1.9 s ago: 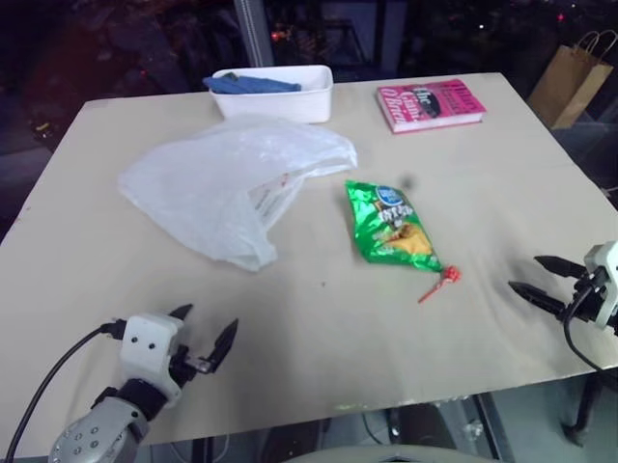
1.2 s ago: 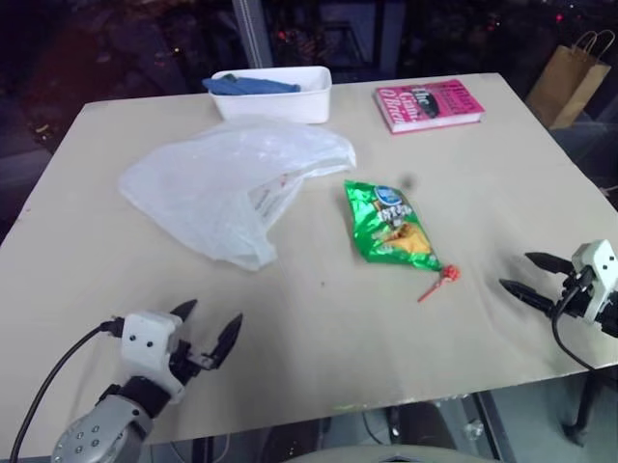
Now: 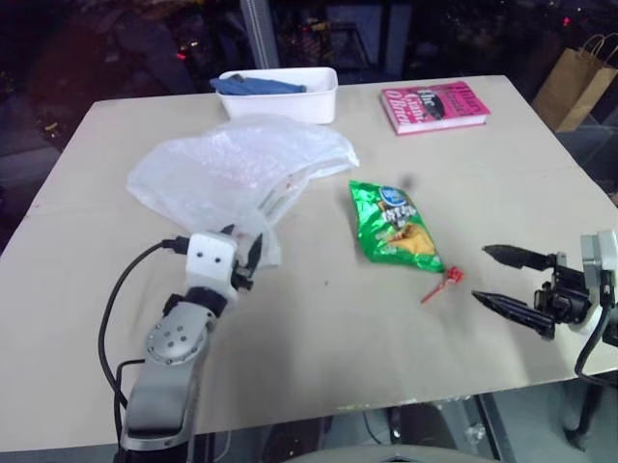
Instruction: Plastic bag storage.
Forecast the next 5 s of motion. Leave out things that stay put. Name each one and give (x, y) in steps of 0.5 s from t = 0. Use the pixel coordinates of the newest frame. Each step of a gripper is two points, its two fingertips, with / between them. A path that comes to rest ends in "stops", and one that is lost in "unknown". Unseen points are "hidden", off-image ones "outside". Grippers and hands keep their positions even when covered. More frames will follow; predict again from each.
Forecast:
white plastic bag: (238, 180) (238, 179) (239, 180) (239, 180) (238, 178) (236, 180) (234, 185) (233, 186) (234, 199) (234, 212) (230, 222)
green snack packet: (392, 226) (392, 226) (392, 226) (392, 226) (392, 226) (392, 226) (392, 226) (382, 223) stops
red lollipop: (444, 282) (444, 282) (444, 282) (444, 282) (444, 282) (444, 282) (441, 276) (406, 205) hidden hidden hidden
left gripper: (234, 225)/(262, 232) (227, 229)/(242, 229) (206, 229)/(260, 244) (220, 230)/(271, 243) (228, 235)/(246, 235) (237, 229)/(248, 225) (238, 241)/(242, 238) (257, 231)/(262, 230) (277, 241)/(282, 239) (297, 251)/(303, 249) (264, 242)/(268, 240)
right gripper: (471, 292)/(482, 248) (469, 282)/(483, 241) (464, 276)/(481, 238) (463, 275)/(482, 237) (463, 271)/(482, 232) (451, 289)/(467, 252) (440, 280)/(452, 260) (408, 211)/(413, 195) (338, 215)/(345, 190) (269, 218)/(276, 185) (353, 211)/(364, 175)

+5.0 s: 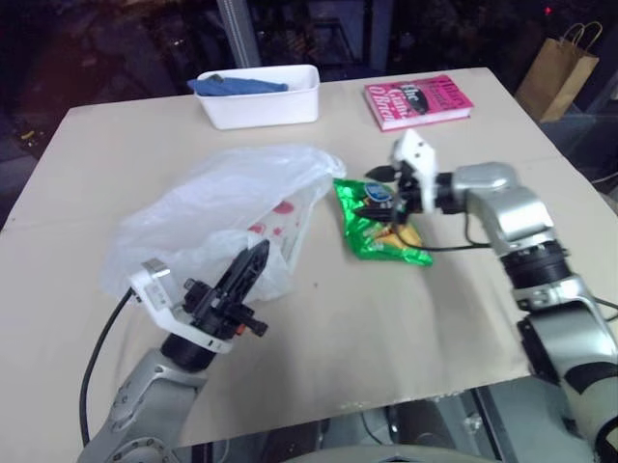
white plastic bag: (230, 222) (232, 222) (232, 222) (232, 222) (232, 222) (233, 220) (232, 228) (230, 228) (222, 229) (212, 230) (207, 242)
green snack packet: (378, 223) (380, 221) (377, 222) (379, 219) (361, 223) (333, 223) (342, 238) (340, 246) (246, 199) (204, 219) (196, 231)
left gripper: (264, 242)/(268, 240) (262, 245)/(267, 243) (267, 244)/(272, 242) (271, 245)/(276, 243) (274, 244)/(279, 242) (292, 266)/(298, 264) (291, 261)/(297, 259) (302, 274)/(308, 272) (312, 281)/(318, 279) (308, 279)/(313, 277) (303, 299)/(309, 297)
right gripper: (353, 211)/(364, 175) (398, 254)/(408, 213) (379, 262)/(388, 227) (381, 251)/(388, 235) (382, 247)/(387, 236) (360, 241)/(363, 229) (372, 248)/(374, 238) (369, 256)/(371, 245) (271, 215)/(274, 206) (292, 227)/(296, 189) (308, 183)/(322, 155)

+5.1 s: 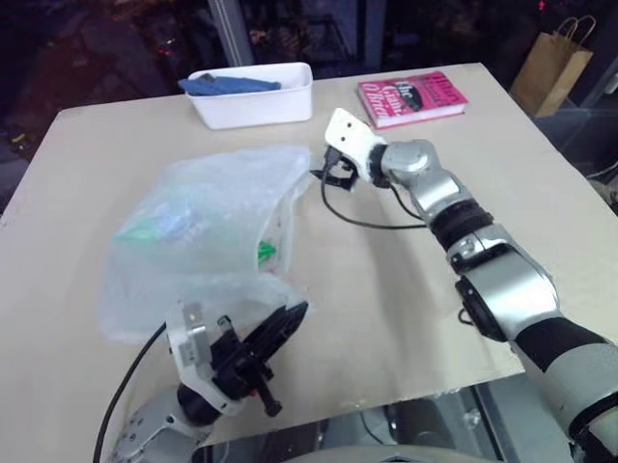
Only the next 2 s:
white plastic bag: (206, 245) (211, 239) (263, 207) (327, 166) (350, 162)
green snack packet: (195, 232) (201, 230) (253, 215) (318, 201) (347, 201)
left gripper: (302, 304)/(308, 302) (303, 296)/(309, 294) (277, 244)/(284, 242) (234, 165)/(241, 164) (191, 143)/(220, 150)
right gripper: (309, 171)/(326, 147) (322, 161)/(328, 153) (378, 142)/(382, 136) (436, 111)/(442, 103) (468, 128)/(475, 113)

